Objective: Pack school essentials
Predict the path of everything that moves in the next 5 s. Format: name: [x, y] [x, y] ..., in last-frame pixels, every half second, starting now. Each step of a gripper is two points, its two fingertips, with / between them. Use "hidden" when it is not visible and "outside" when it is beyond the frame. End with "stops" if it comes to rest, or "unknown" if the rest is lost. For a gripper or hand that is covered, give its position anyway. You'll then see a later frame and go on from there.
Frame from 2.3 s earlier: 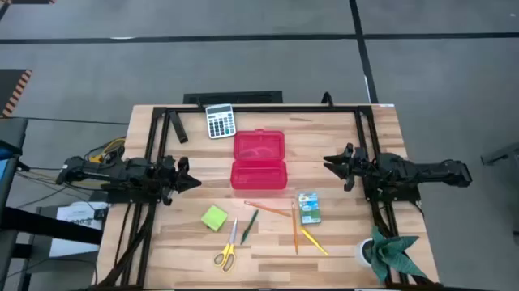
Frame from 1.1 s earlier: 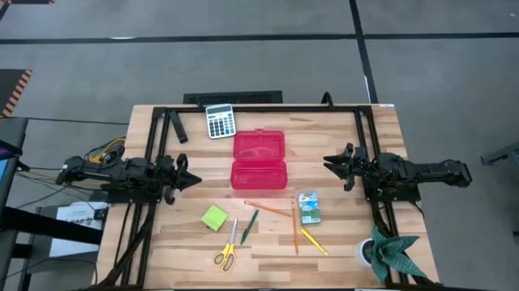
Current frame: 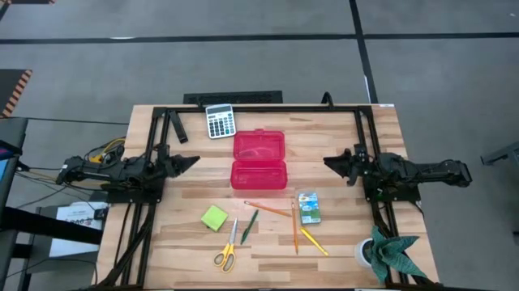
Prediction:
yellow-handled scissors: [228, 247] [228, 247] [228, 247] [228, 247] [228, 247] [228, 247] [228, 247] [228, 247] [228, 243] [227, 235] [227, 227]
robot's left gripper: [200, 157]/[200, 157] [191, 143]/[189, 143] [204, 158]/[199, 162] [207, 233]/[214, 242] [198, 274]/[206, 281] [197, 276]/[205, 283] [198, 276]/[205, 284] [198, 275]/[206, 282] [199, 272]/[207, 279] stops
robot's right gripper: [324, 162]/[323, 159] [325, 160]/[324, 158] [338, 147]/[334, 144] [324, 160]/[323, 150] [292, 201]/[288, 189] [257, 235]/[249, 223] [241, 250]/[232, 241] [233, 241]/[225, 233] [239, 238]/[233, 232] [239, 231]/[238, 230] [237, 223]/[237, 222]

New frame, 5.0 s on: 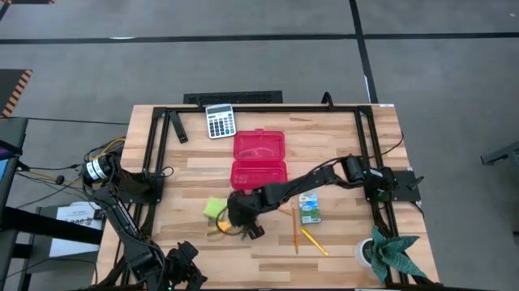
yellow-handled scissors: [227, 227] [230, 195] [238, 184] [248, 177] [258, 171] [259, 170] [259, 169] [263, 165] [268, 159] stops
pink pencil case: [259, 160] [259, 160] [259, 160] [259, 161] [259, 161] [261, 159] [264, 157] [270, 153] [275, 148] stops
orange pencil: [270, 205] [273, 201] [273, 200] [273, 200] [273, 200] [272, 201] [270, 203] [265, 204] [258, 205] stops
robot's left gripper: [200, 271]/[207, 279] [201, 269]/[208, 277] [202, 267]/[210, 275] [203, 266]/[210, 273] [202, 264]/[210, 271] [203, 259]/[211, 267] [205, 258]/[213, 265] [206, 257]/[214, 264] stops
robot's right gripper: [237, 223]/[237, 222] [241, 199]/[241, 198] [264, 154]/[264, 152] [265, 171]/[266, 170] [269, 176]/[269, 174] [268, 180]/[269, 178] [269, 176]/[270, 174] [271, 174]/[271, 172] [278, 166]/[280, 158] [279, 163]/[281, 154] [312, 196]/[316, 188]

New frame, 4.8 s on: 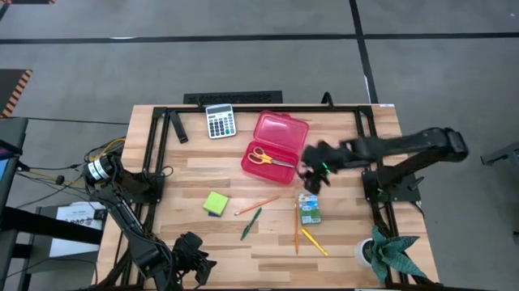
orange pencil: [296, 227] [296, 227] [296, 227] [296, 227] [296, 227] [296, 227] [296, 227] [295, 227] [287, 229] [273, 234] [267, 235]
robot's left gripper: [209, 255]/[217, 263] [210, 254]/[217, 262] [213, 257]/[220, 264] [214, 266]/[221, 271] [198, 253]/[201, 265] [190, 241]/[191, 256] [191, 240]/[192, 255] [192, 238]/[193, 253] stops
robot's right gripper: [301, 179]/[305, 170] [329, 201]/[335, 192] [315, 197]/[321, 193] [324, 246]/[329, 237] [298, 250]/[308, 241] [283, 238]/[295, 233] [290, 243]/[302, 238] [298, 240]/[300, 239] [299, 240]/[299, 240] [271, 243]/[276, 240] [258, 230]/[267, 223]

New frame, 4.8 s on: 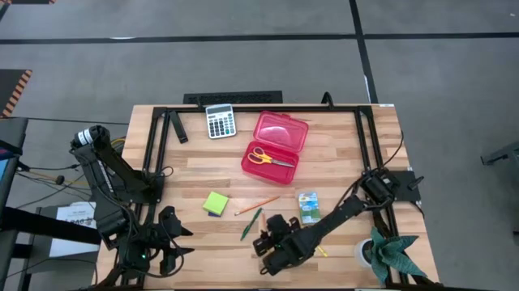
orange pencil: [267, 235] hidden hidden [301, 233] [301, 235] [302, 234] [302, 234] [302, 234] [302, 234] [302, 234] [307, 236]
yellow marker: [314, 241] [314, 241] [314, 241] [315, 242] [315, 242] [315, 242] [315, 242] [315, 242] hidden [328, 225] [328, 225]
robot's left gripper: [193, 235]/[194, 250] [193, 235]/[194, 250] [193, 235]/[194, 249] [194, 233]/[196, 247] [195, 232]/[198, 246] [196, 229]/[199, 243] [197, 228]/[200, 242] [198, 226]/[201, 240] [201, 222]/[205, 235] stops
robot's right gripper: [262, 230]/[271, 224] [258, 233]/[267, 227] [271, 234]/[272, 233] [298, 245]/[308, 240] [292, 244]/[300, 240] [294, 244]/[295, 244] [297, 235]/[297, 235] [294, 234]/[301, 227] [293, 232]/[300, 225] [296, 228]/[297, 226] [296, 229]/[296, 228]

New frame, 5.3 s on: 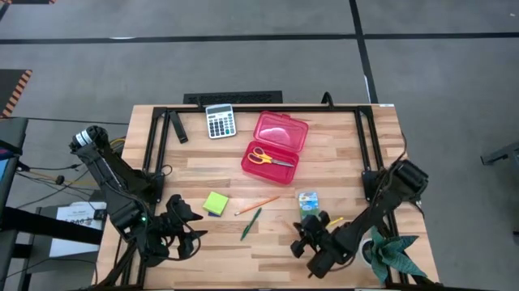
orange pencil: [311, 238] [273, 255] [266, 264] [266, 264] [267, 262] [269, 264] [270, 268] [267, 273] stops
robot's right gripper: [292, 223]/[292, 223] [280, 213]/[281, 212] [268, 259]/[270, 253] [258, 267]/[261, 256] [269, 263]/[270, 262] [272, 254]/[272, 254] [269, 244]/[270, 243] [280, 282]/[284, 271] [279, 280]/[283, 269] [277, 286]/[280, 274] [282, 276]/[285, 266]

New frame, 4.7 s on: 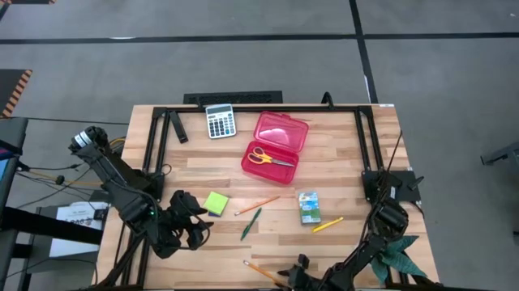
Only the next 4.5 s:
orange pencil: [266, 274] [268, 271] [268, 262] [268, 257] [270, 244] [281, 215] [281, 179] [274, 166] [266, 169] [266, 171]
robot's left gripper: [208, 212]/[214, 223] [208, 211]/[214, 223] [208, 210]/[214, 221] [208, 209]/[214, 220] [208, 207]/[214, 218] [209, 205]/[215, 217] [209, 205]/[215, 216] [209, 201]/[216, 212] stops
robot's right gripper: [276, 286]/[279, 275] [282, 271]/[285, 263] [280, 260]/[282, 257] [280, 260]/[280, 259] [279, 247]/[279, 247] [282, 214]/[283, 214] [287, 173]/[288, 173] [280, 168]/[280, 167] [272, 173]/[273, 172] [273, 174]/[274, 172]

